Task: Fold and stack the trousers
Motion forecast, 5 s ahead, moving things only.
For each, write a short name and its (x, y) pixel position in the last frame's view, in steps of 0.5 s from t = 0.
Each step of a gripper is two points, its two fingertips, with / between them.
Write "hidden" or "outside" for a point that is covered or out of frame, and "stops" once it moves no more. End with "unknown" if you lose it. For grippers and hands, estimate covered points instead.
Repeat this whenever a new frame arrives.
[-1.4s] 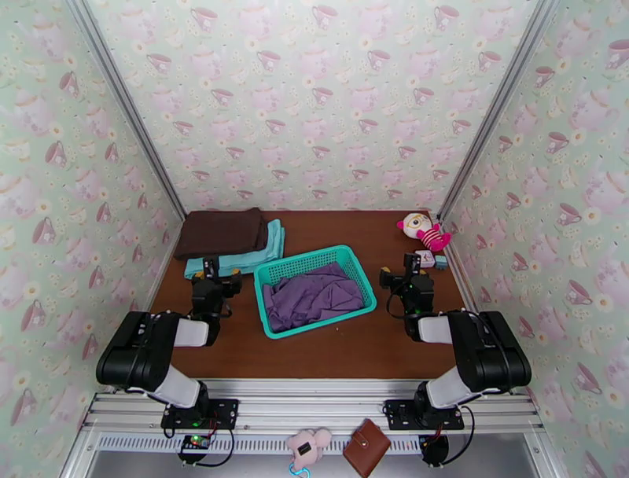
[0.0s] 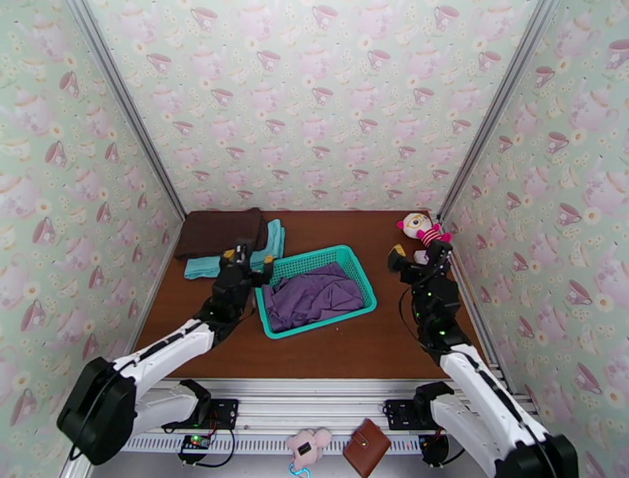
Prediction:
purple trousers: (313, 299) (313, 299) (313, 299) (310, 293) (298, 262) (214, 262) (189, 291) (226, 320) (225, 326) stops
left gripper: (228, 252)/(269, 256) (260, 264)/(288, 267) (291, 276)/(306, 278) (309, 273)/(313, 275) (270, 212)/(275, 213) (156, 208)/(162, 206) (140, 243)/(146, 240) (206, 287)/(211, 287) (197, 306)/(208, 302) (215, 310)/(227, 305) (257, 308)/(263, 307)
right gripper: (396, 247)/(445, 244) (381, 262)/(423, 258) (367, 278)/(401, 272) (355, 290)/(383, 283) (355, 290)/(383, 283) (351, 293)/(379, 285) (348, 296)/(374, 286) stops

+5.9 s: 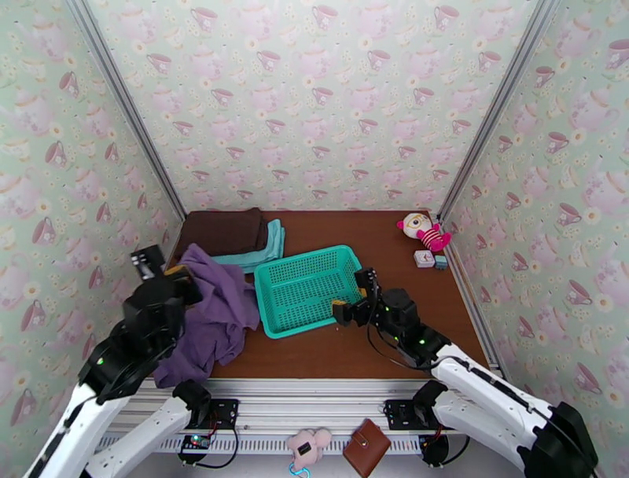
purple trousers: (204, 319) (203, 324) (201, 329) (203, 329) (204, 329) (205, 328) (205, 327) (218, 321) (250, 309) (211, 333) (211, 332)
green plastic basket: (313, 291) (314, 290) (316, 289) (328, 262) (341, 236) (343, 230) stops
left gripper: (178, 268)/(183, 266) (179, 282)/(184, 280) (180, 297)/(185, 295) (181, 296)/(186, 294) (183, 294)/(187, 292) (194, 291)/(199, 289) (208, 287)/(213, 286) (235, 265)/(240, 265) (281, 217)/(286, 218) (198, 298)/(204, 293) (232, 308)/(238, 307)
right gripper: (333, 302)/(362, 290) (297, 310)/(314, 303) (261, 319)/(265, 317) (279, 286)/(283, 284) (296, 253)/(300, 251) (296, 243)/(308, 240) (292, 238)/(313, 234) (310, 243)/(339, 240) (362, 263)/(399, 266) (329, 281)/(363, 276) (332, 283)/(365, 279)

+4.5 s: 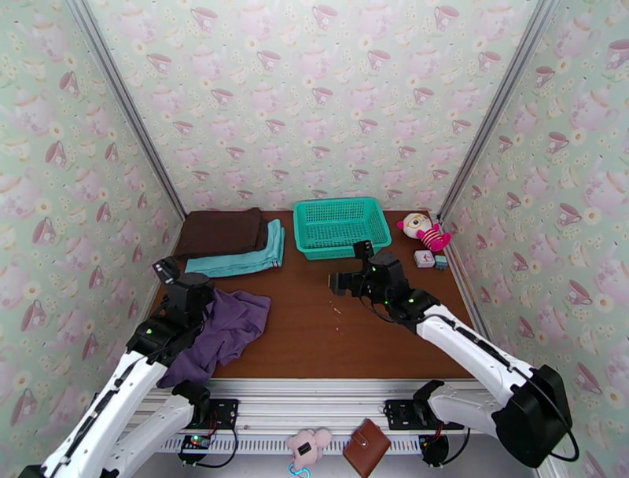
purple trousers: (211, 333) (211, 332) (211, 331) (237, 326) (269, 320) (287, 316) (285, 314) (281, 316) (275, 317) (272, 313) (241, 307)
left gripper: (198, 298)/(204, 293) (232, 308)/(238, 307) (267, 319)/(272, 322) (266, 312)/(278, 318) (255, 301)/(278, 309) (260, 316)/(285, 327) (271, 348)/(287, 358) (251, 336)/(258, 339) (231, 307)/(236, 308) (226, 274)/(231, 275) (174, 266)/(179, 267)
right gripper: (329, 281)/(363, 276) (332, 283)/(365, 279) (335, 284)/(368, 281) (332, 288)/(364, 283) (328, 292)/(358, 285) (315, 300)/(343, 290) (303, 308)/(326, 295) (310, 300)/(330, 288) (307, 298)/(329, 284) (292, 313)/(307, 294) (298, 306)/(315, 294)

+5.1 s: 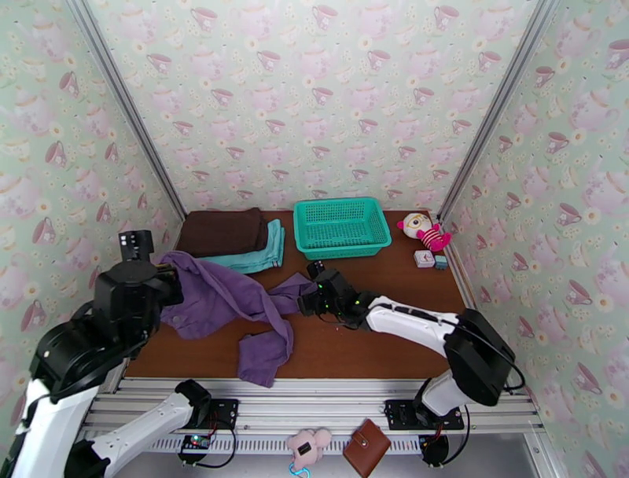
purple trousers: (235, 308) (252, 316) (252, 320) (268, 319) (278, 318) (278, 318) (278, 318) (280, 316) (283, 315) (298, 309) (302, 308)
left gripper: (164, 267)/(169, 267) (211, 266)/(213, 269) (257, 266)/(260, 270) (310, 264)/(322, 270) (291, 281)/(313, 287) (260, 297)/(281, 302) (258, 303)/(271, 307) (264, 299)/(268, 300) (255, 289)/(259, 290) (257, 282)/(262, 284) (261, 298)/(270, 301)
right gripper: (299, 305)/(317, 294) (273, 315)/(286, 300) (296, 306)/(315, 296) (332, 308)/(361, 303) (345, 312)/(370, 306) (341, 307)/(355, 302) (339, 301)/(346, 298) (342, 297)/(346, 295) (355, 291)/(359, 289) (386, 272)/(390, 270) (378, 286)/(385, 282)

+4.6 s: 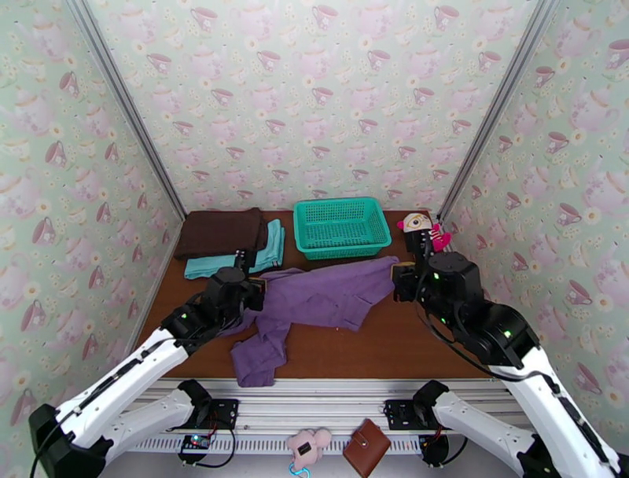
purple trousers: (302, 308) (302, 308) (302, 309) (302, 310) (302, 310) (302, 310) (305, 303) (319, 290) (333, 288) (339, 289) (339, 289)
left gripper: (258, 281)/(263, 283) (262, 303)/(271, 306) (266, 324)/(279, 329) (269, 345)/(287, 351) (261, 344)/(279, 347) (254, 342)/(271, 344) (249, 337)/(268, 337) (256, 333)/(274, 332) (250, 314)/(265, 312) (251, 298)/(269, 304) (269, 287)/(284, 305)
right gripper: (393, 268)/(397, 266) (374, 291)/(382, 286) (354, 315)/(368, 306) (335, 338)/(353, 326) (338, 333)/(350, 324) (342, 327)/(348, 323) (349, 293)/(353, 291) (373, 246)/(377, 244) (399, 233)/(403, 231) (407, 236)/(411, 234) (406, 235)/(410, 233)

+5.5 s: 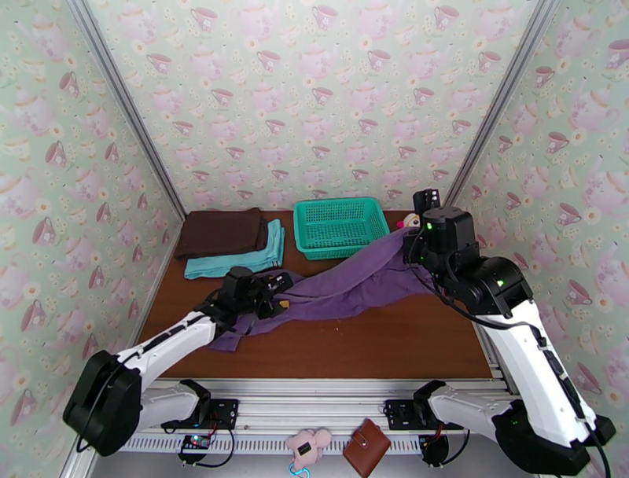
purple trousers: (339, 289) (339, 289) (338, 281) (336, 272) (317, 263) (322, 302) (324, 321) stops
left gripper: (271, 281)/(286, 306) (275, 285)/(286, 306) (263, 267)/(270, 279) (252, 248)/(255, 252) (213, 231)/(219, 237) (248, 288)/(264, 301) (239, 298)/(266, 304) (247, 300)/(271, 305) (264, 316)/(288, 326) (286, 348)/(313, 365) (239, 353)/(272, 346)
right gripper: (406, 235)/(410, 233) (406, 235)/(410, 233) (413, 231)/(416, 228) (420, 227)/(423, 223) (417, 225)/(419, 220) (440, 271)/(443, 267) (430, 276)/(451, 278) (353, 287)/(382, 281) (328, 305)/(355, 297) (409, 287)/(436, 298) (436, 303)/(449, 330)

